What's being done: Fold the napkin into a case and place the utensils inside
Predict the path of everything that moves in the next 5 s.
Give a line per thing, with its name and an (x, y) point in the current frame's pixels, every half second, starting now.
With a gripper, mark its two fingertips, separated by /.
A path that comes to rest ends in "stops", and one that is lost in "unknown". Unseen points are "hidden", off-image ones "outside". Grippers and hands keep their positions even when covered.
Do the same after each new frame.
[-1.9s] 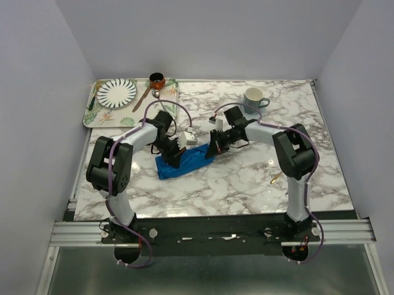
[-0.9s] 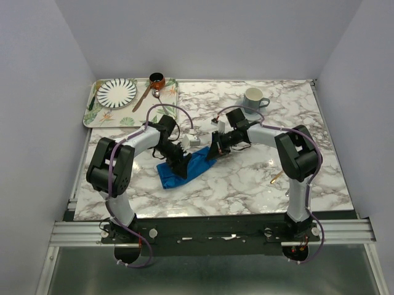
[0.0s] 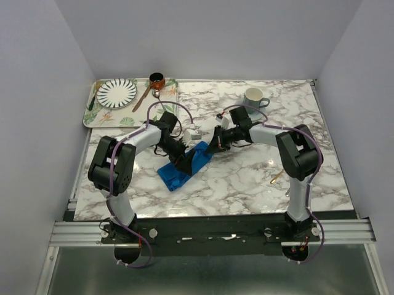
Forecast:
blue cloth napkin: (185, 167) (185, 167) (185, 171) (186, 175) stops
robot's left gripper: (186, 165)/(192, 174) (188, 166)/(191, 170) (189, 166)/(189, 166) (188, 178)/(188, 178) (187, 177)/(187, 177) (185, 172)/(185, 172) stops
robot's right gripper: (206, 153)/(206, 153) (206, 154)/(206, 154) (206, 150)/(208, 150) (208, 136)/(212, 136) (197, 153)/(200, 153) (199, 154)/(201, 154) (210, 147)/(211, 146) (209, 154)/(210, 152) (207, 153)/(208, 152) (202, 157)/(202, 156) (203, 161)/(204, 161)

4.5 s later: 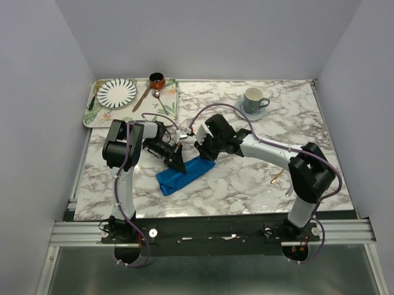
robot's left gripper: (186, 173)/(186, 173) (186, 173)/(186, 173) (186, 173)/(186, 173) (186, 173)/(186, 173) (186, 173)/(186, 173) (186, 173)/(186, 173) (186, 173)/(186, 173) (186, 173)/(186, 173) (186, 173)/(186, 173) (182, 161)/(187, 161) (167, 155)/(175, 161)
robot's right gripper: (202, 157)/(202, 156) (203, 161)/(204, 161) (200, 170)/(201, 169) (203, 166)/(204, 163) (198, 172)/(199, 170) (201, 168)/(203, 166) (204, 157)/(205, 156) (203, 167)/(204, 166) (202, 163)/(203, 162) stops

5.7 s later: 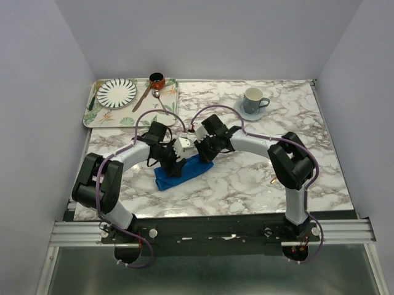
blue cloth napkin: (183, 171) (183, 170) (183, 168) (183, 167) (184, 167) (184, 168) (185, 168) (185, 168) (186, 167) (186, 167) (190, 158)
robot's left gripper: (176, 163)/(181, 175) (177, 163)/(180, 172) (180, 165)/(180, 167) (181, 164)/(181, 164) (181, 165)/(181, 165) (182, 165)/(182, 165) (182, 166)/(182, 166) (183, 164)/(183, 164) (183, 164)/(183, 164) (183, 163)/(183, 163) (166, 127)/(175, 143)
robot's right gripper: (200, 162)/(200, 162) (199, 164)/(199, 164) (200, 157)/(202, 156) (204, 157)/(210, 151) (200, 158)/(206, 151) (201, 153)/(206, 146) (194, 158)/(197, 152) (192, 163)/(195, 157) (193, 165)/(195, 160) (195, 164)/(195, 164) (199, 153)/(199, 153)

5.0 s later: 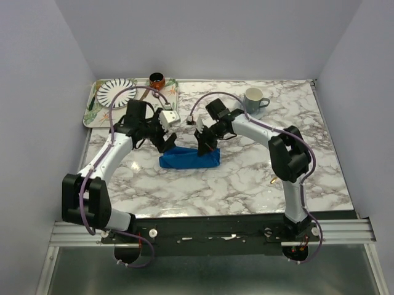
blue cloth napkin: (190, 158) (199, 144) (187, 156) (188, 171) (188, 175) (191, 174) (192, 174) (194, 172) (198, 170) (202, 168) (202, 169)
robot's left gripper: (168, 129)/(176, 146) (147, 120)/(163, 129) (142, 129)/(159, 135) (151, 143)/(162, 149) (151, 158)/(161, 167) (161, 185)/(161, 189) (165, 195)/(165, 196) (170, 171)/(170, 171) (186, 151)/(186, 152) (179, 148)/(182, 151) (170, 148)/(176, 153)
robot's right gripper: (199, 155)/(199, 155) (204, 147)/(204, 147) (201, 165)/(201, 165) (197, 176)/(197, 176) (202, 181)/(198, 166) (214, 173)/(217, 152) (207, 159)/(211, 147) (213, 172)/(215, 166) (207, 188)/(214, 180) (205, 180)/(207, 177) (195, 191)/(198, 189)

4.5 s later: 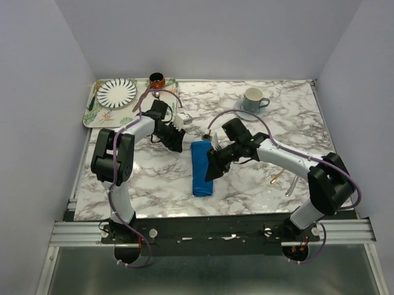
silver table knife: (297, 175) hidden (297, 175) (297, 175) (297, 175) (297, 175) (298, 176) (282, 164) (254, 145) (226, 136) (204, 135)
robot's left gripper: (179, 148)/(182, 151) (170, 148)/(176, 153) (166, 143)/(176, 151) (146, 109)/(164, 122) (154, 117)/(171, 125) (150, 118)/(167, 124) (150, 124)/(167, 130) (150, 125)/(167, 131) (151, 127)/(168, 132) (151, 135)/(169, 138) (149, 139)/(167, 140)
robot's right gripper: (205, 180)/(207, 177) (195, 191)/(198, 189) (196, 186)/(200, 181) (251, 151)/(263, 148) (288, 165)/(300, 168) (295, 174)/(304, 178) (295, 177)/(299, 179) (298, 173)/(299, 173) (266, 142)/(267, 142) (218, 137)/(219, 137) (204, 136)/(205, 136)

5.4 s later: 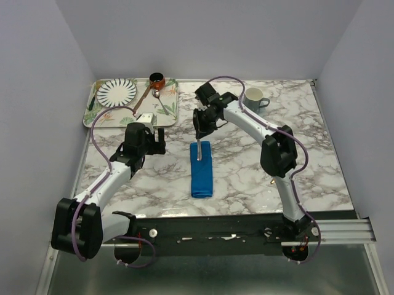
silver table knife: (198, 138) (198, 147) (199, 151) (201, 154) (203, 158) (206, 165) stops
robot's left gripper: (147, 142)/(165, 143) (146, 141)/(164, 142) (146, 143)/(164, 144) (146, 143)/(164, 144) (147, 145)/(165, 145) (148, 145)/(166, 145) (158, 146)/(173, 147) (192, 128)/(196, 130) (199, 134)/(201, 134) (200, 142)/(202, 141) (203, 145)/(205, 144)
robot's right gripper: (198, 137)/(199, 137) (198, 147)/(199, 147) (200, 157)/(201, 156) (204, 162)/(205, 162) (204, 165)/(205, 165) (205, 170)/(210, 169) (204, 151)/(211, 151) (223, 143)/(229, 143) (214, 149)/(219, 151) (212, 151)/(217, 154) (212, 152)/(215, 154)

